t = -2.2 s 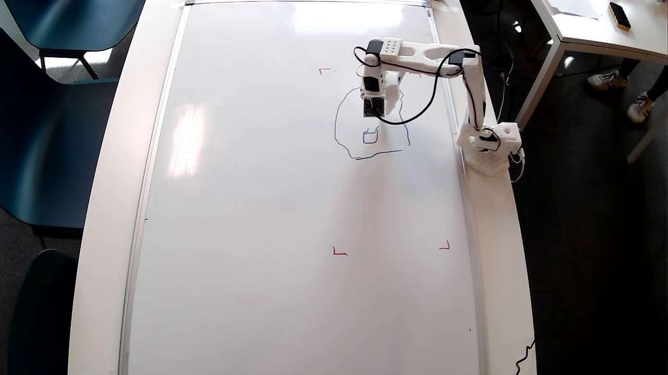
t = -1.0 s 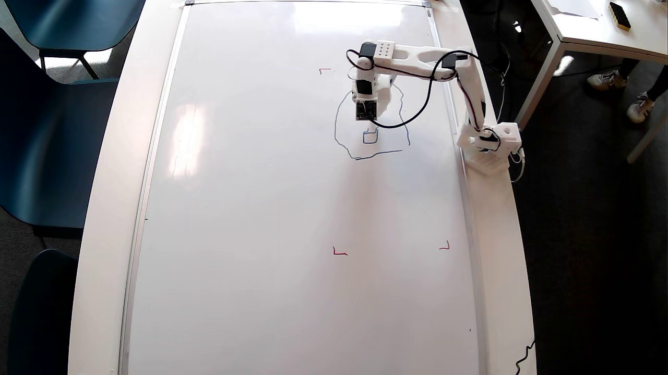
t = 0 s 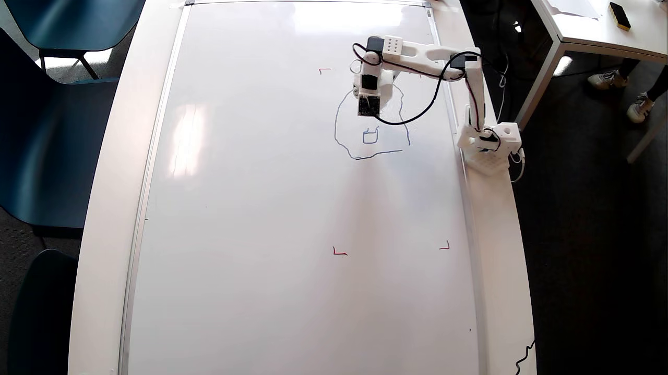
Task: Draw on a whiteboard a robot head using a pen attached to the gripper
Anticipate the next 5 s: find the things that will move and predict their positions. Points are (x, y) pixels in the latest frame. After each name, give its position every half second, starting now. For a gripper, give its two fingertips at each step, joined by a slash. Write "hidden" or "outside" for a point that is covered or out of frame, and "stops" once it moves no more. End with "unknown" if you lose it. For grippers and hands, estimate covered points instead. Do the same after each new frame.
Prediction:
marker pen: (360, 89) (378, 85) (391, 94) (391, 100) (386, 104) (384, 106) (382, 105) (382, 99) (388, 101) (387, 105) (376, 100)
gripper: (365, 116)/(365, 115) (386, 112)/(386, 112) (402, 120)/(402, 119) (402, 125)/(402, 124) (394, 126)/(394, 125) (393, 129)/(393, 129) (386, 128)/(386, 128) (387, 120)/(387, 120) (397, 125)/(397, 124) (395, 128)/(395, 128) (385, 121)/(385, 121)

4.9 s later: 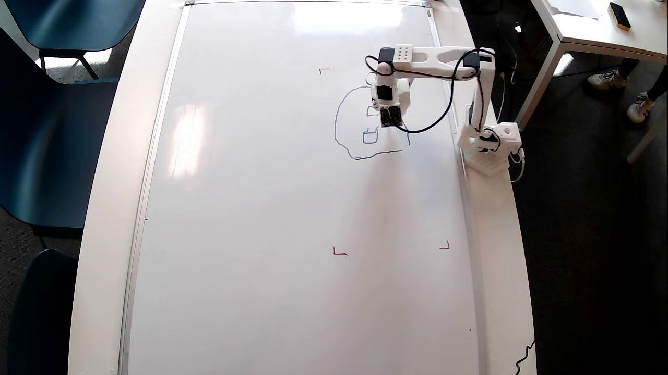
marker pen: (380, 103) (361, 87) (344, 98) (337, 110) (333, 115) (329, 114) (326, 114) (322, 115) (318, 123) (318, 115) (317, 109)
gripper: (388, 125)/(388, 125) (363, 113)/(363, 113) (348, 122)/(348, 121) (342, 135)/(342, 135) (338, 139)/(338, 139) (330, 139)/(330, 138) (324, 135)/(324, 135) (324, 139)/(324, 139) (322, 150)/(322, 150) (320, 145)/(320, 145) (320, 133)/(320, 133)

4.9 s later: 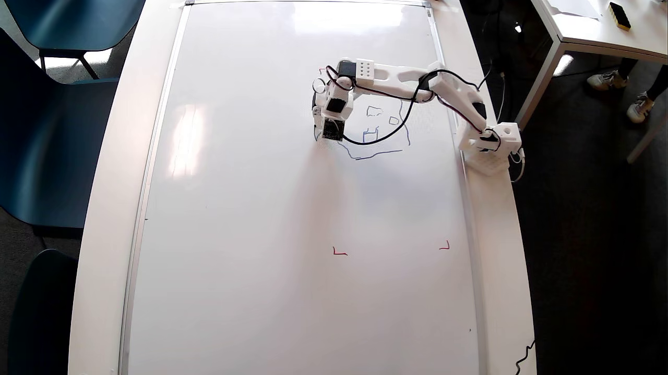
marker pen: (317, 109) (323, 107) (323, 114) (327, 114) (331, 115) (337, 101) (359, 88) (404, 83) (435, 85) (422, 82) (410, 70)
gripper: (319, 134)/(319, 134) (327, 134)/(327, 134) (327, 142)/(327, 142) (332, 142)/(332, 142) (336, 139)/(336, 139) (329, 132)/(329, 132) (348, 112)/(348, 112) (397, 106)/(397, 106) (428, 103)/(427, 102) (406, 95)/(405, 95) (400, 70)/(400, 70)

